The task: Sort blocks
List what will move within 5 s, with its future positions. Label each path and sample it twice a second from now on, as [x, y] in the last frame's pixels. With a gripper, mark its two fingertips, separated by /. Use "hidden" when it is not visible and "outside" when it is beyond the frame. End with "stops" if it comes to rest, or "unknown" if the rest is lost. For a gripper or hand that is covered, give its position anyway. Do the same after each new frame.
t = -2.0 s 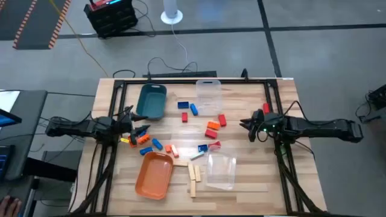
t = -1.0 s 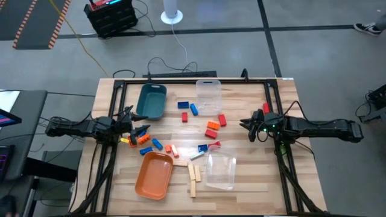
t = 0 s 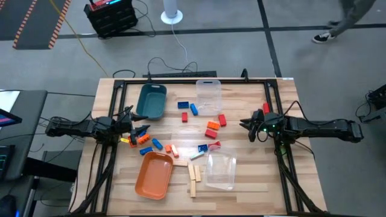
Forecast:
red block: [222, 120] [222, 120] [222, 120] [222, 120] [222, 120] hidden hidden hidden hidden [214, 117] [205, 102]
robot's left gripper: [149, 119]/[151, 126] [149, 117]/[150, 124] [147, 113]/[149, 119] [145, 111]/[147, 118] [146, 107]/[149, 114] [149, 102]/[153, 109] [147, 101]/[151, 107] [147, 102]/[152, 108] stops
robot's right gripper: [239, 124]/[240, 122] [239, 124]/[240, 122] [236, 116]/[237, 114] [229, 115]/[230, 112] [226, 121]/[230, 115] [222, 122]/[229, 115] [217, 122]/[224, 116] [219, 123]/[226, 118] [224, 124]/[226, 121] [211, 126]/[212, 123] [206, 102]/[207, 99]

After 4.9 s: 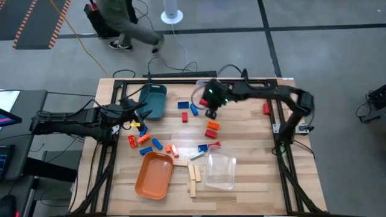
robot's left gripper: [148, 104]/[152, 110] [148, 108]/[152, 114] [152, 114]/[156, 120] [151, 113]/[155, 120] [152, 113]/[155, 120] [153, 114]/[156, 121] [153, 118]/[155, 125] [150, 118]/[152, 125] [150, 118]/[152, 125] [149, 118]/[151, 126] [149, 121]/[150, 128]
robot's right gripper: [206, 106]/[207, 103] [208, 101]/[210, 95] [204, 103]/[206, 95] [202, 129]/[203, 120] [208, 135]/[210, 127] [208, 136]/[211, 128] [207, 137]/[209, 129] [209, 140]/[210, 132] [209, 138]/[210, 134] [196, 127]/[197, 124] [203, 97]/[205, 95]

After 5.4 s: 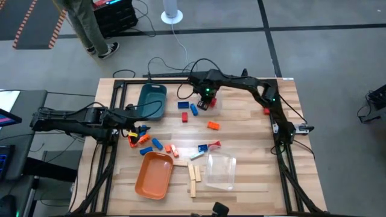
red block: [266, 108] [266, 108] [266, 108] [266, 108] [266, 108] [264, 111] [260, 113] [254, 116] hidden hidden [206, 83]
robot's right gripper: [207, 102]/[209, 98] [209, 95]/[213, 88] [244, 98]/[250, 93] [256, 106]/[263, 102] [259, 107]/[266, 103] [260, 114]/[266, 110] [256, 116]/[261, 113] [252, 117]/[254, 116] [237, 105]/[239, 104] [204, 102]/[206, 100] [204, 88]/[205, 86]

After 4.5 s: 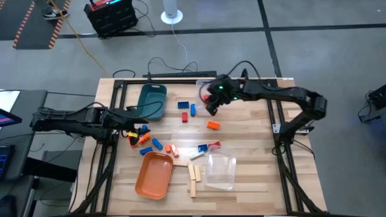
red block: hidden [206, 83] hidden hidden hidden hidden [207, 95] stops
robot's left gripper: [149, 123]/[150, 130] [148, 123]/[150, 131] [148, 122]/[150, 129] [147, 122]/[149, 130] [151, 125]/[152, 133] [143, 133]/[145, 140] [138, 136]/[142, 143] [137, 137]/[141, 143] [139, 137]/[143, 144] [141, 140]/[143, 143] [144, 137]/[145, 140]
robot's right gripper: [204, 102]/[206, 100] [204, 88]/[205, 86] [207, 90]/[209, 87] [206, 87]/[209, 82] [202, 102]/[204, 96] [202, 114]/[204, 107] [200, 116]/[202, 109] stops

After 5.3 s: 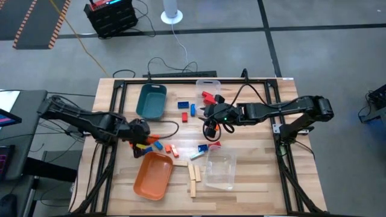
long orange toy brick: [153, 139] hidden hidden hidden [155, 172] stops
robot's left gripper: [150, 141]/[150, 144] [151, 161]/[151, 165] [151, 169]/[151, 173] [152, 168]/[152, 175] [163, 150]/[162, 157] [148, 138]/[147, 144] [133, 137]/[134, 144] [129, 140]/[128, 146] [132, 138]/[129, 145] [135, 141]/[130, 148] [137, 142]/[132, 150]
robot's right gripper: [199, 118]/[201, 111] [200, 115]/[203, 108] [201, 118]/[203, 111] [201, 119]/[204, 112] [209, 117]/[212, 111] [222, 113]/[226, 107] stops

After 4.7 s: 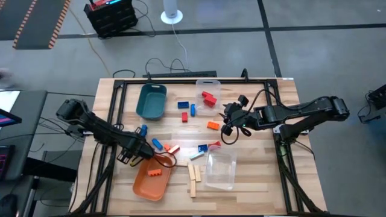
small orange toy brick: [167, 147] [167, 147] [167, 147] [167, 147] hidden hidden hidden hidden hidden hidden [158, 172]
robot's left gripper: [135, 142]/[130, 150] [138, 142]/[133, 150] [146, 138]/[143, 146] [165, 134]/[162, 141] [168, 143]/[163, 148] [168, 144]/[163, 150] [166, 148]/[164, 151] [169, 137]/[167, 140] [153, 170]/[151, 173] [154, 166]/[152, 173] [161, 151]/[160, 158]

